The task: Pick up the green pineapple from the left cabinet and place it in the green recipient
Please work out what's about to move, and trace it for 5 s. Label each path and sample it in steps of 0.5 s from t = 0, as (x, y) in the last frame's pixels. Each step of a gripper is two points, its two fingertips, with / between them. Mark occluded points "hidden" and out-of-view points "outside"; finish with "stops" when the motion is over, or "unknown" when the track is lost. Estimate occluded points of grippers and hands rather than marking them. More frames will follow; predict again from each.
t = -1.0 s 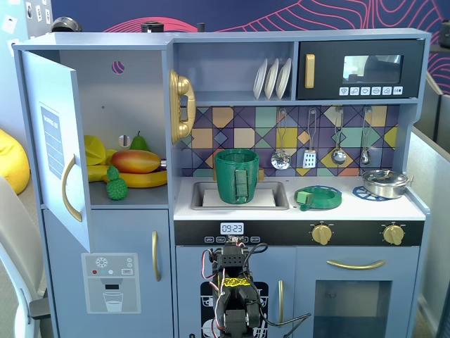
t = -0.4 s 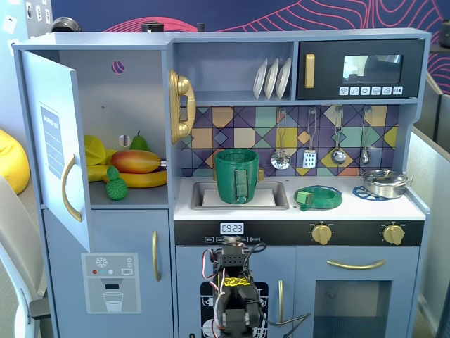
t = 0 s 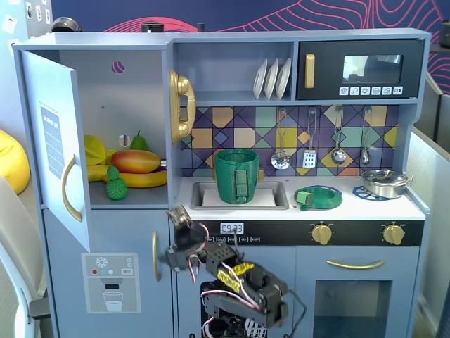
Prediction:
green toy pineapple: (116, 184) (116, 184) (116, 184) (116, 184) (117, 184) (123, 181) (130, 177) hidden hidden hidden hidden
gripper: (169, 250)/(168, 251) (140, 189)/(124, 195) (127, 177)/(100, 187) (131, 175)/(103, 185) (125, 174)/(97, 182) (123, 173)/(117, 175) (135, 164)/(129, 169) (216, 148)/(209, 150) (239, 123)/(233, 124) (243, 126)/(224, 128) (239, 132)/(208, 133)

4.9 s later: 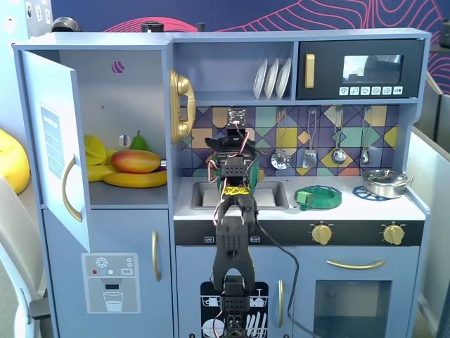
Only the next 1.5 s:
gripper: (242, 128)/(213, 129) (238, 170)/(204, 171) (242, 246)/(232, 245) (241, 305)/(241, 305)

